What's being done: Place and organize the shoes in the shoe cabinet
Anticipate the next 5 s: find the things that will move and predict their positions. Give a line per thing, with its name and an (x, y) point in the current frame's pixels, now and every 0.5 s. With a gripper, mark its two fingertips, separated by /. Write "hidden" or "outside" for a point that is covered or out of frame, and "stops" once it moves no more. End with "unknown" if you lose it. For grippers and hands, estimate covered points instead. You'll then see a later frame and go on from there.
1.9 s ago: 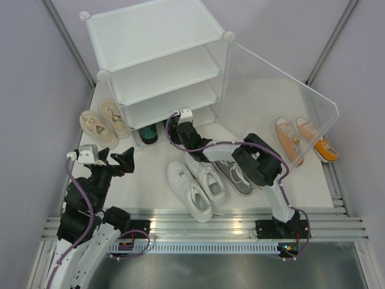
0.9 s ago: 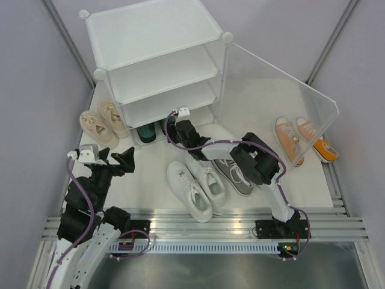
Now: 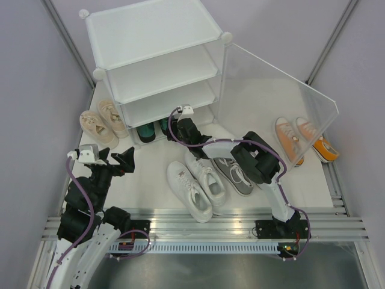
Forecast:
grey sneaker: (232, 170) (232, 170) (232, 170) (232, 170) (232, 170) (227, 165) (213, 144) (206, 136) (209, 141) (205, 139) (196, 122)
robot's right gripper: (167, 130)/(176, 129) (168, 129)/(180, 127) (190, 132)/(202, 130) (229, 158)/(241, 157) (231, 172)/(244, 172) (232, 168)/(232, 168) (215, 134)/(215, 134) (210, 138)/(210, 138) (215, 143)/(215, 143) (210, 139)/(210, 139) (200, 117)/(200, 117)

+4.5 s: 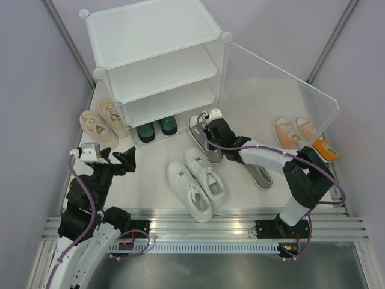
grey sneaker: (205, 138) (196, 122) (191, 121) (190, 122) (190, 122) (189, 121) (188, 119) (187, 117) (186, 114) stops
robot's right gripper: (210, 139)/(210, 139) (200, 117)/(200, 117) (194, 119)/(197, 118) (191, 120)/(203, 117) (198, 136)/(210, 133) (197, 142)/(206, 139) (193, 132)/(200, 130) (191, 129)/(197, 127) (188, 125)/(198, 121) (188, 126)/(201, 121) (185, 125)/(198, 120)

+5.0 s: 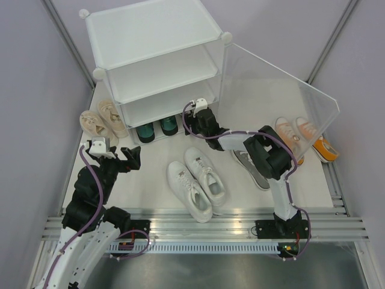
robot's right gripper: (185, 125)/(198, 120) (184, 123)/(197, 119) (184, 123)/(196, 119) (183, 123)/(194, 119) (182, 122)/(192, 118) (180, 125)/(193, 121) (184, 131)/(198, 126) (205, 141)/(219, 138) (232, 149)/(245, 149) (243, 155)/(256, 156) (249, 160)/(250, 160)

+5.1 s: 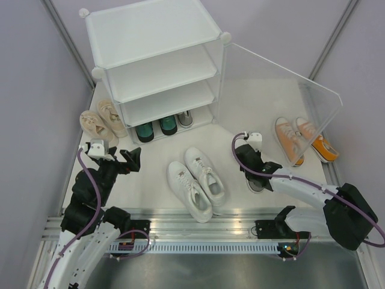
grey sneaker: (248, 166) (231, 155) (213, 133) (206, 127) (205, 126) (205, 126) (205, 126) (205, 126) (203, 122) (201, 117) (200, 115)
robot's right gripper: (247, 160)/(247, 160) (230, 150)/(230, 150) (212, 128)/(212, 128) (206, 119)/(206, 119) (201, 115)/(212, 113) (203, 121)/(215, 119) (202, 142)/(215, 139) (208, 142)/(211, 141) (208, 130)/(208, 130) (204, 124)/(204, 124) (207, 119)/(207, 119)

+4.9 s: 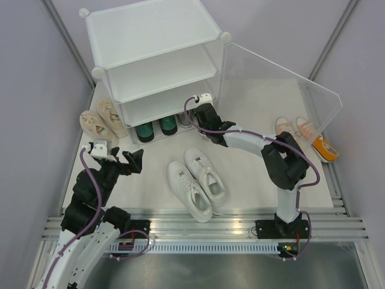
robot's right gripper: (207, 121)/(207, 121) (206, 116)/(206, 116) (210, 116)/(212, 116) (204, 124)/(220, 121) (205, 131)/(220, 129) (209, 130)/(224, 128) (214, 148)/(221, 147) (207, 145)/(213, 144) (205, 132)/(209, 131) (205, 129)/(209, 128) (206, 128)/(215, 127)

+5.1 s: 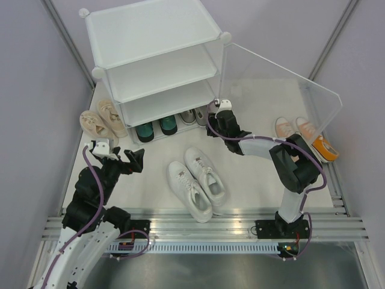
robot's right gripper: (206, 127)/(213, 126) (187, 122)/(192, 120) (189, 120)/(196, 119) (190, 116)/(192, 116) (186, 116)/(187, 116) (185, 117)/(186, 117) (184, 123)/(191, 122) (195, 125)/(199, 124) (213, 131)/(214, 131) (206, 123)/(208, 123) (207, 126)/(209, 126)

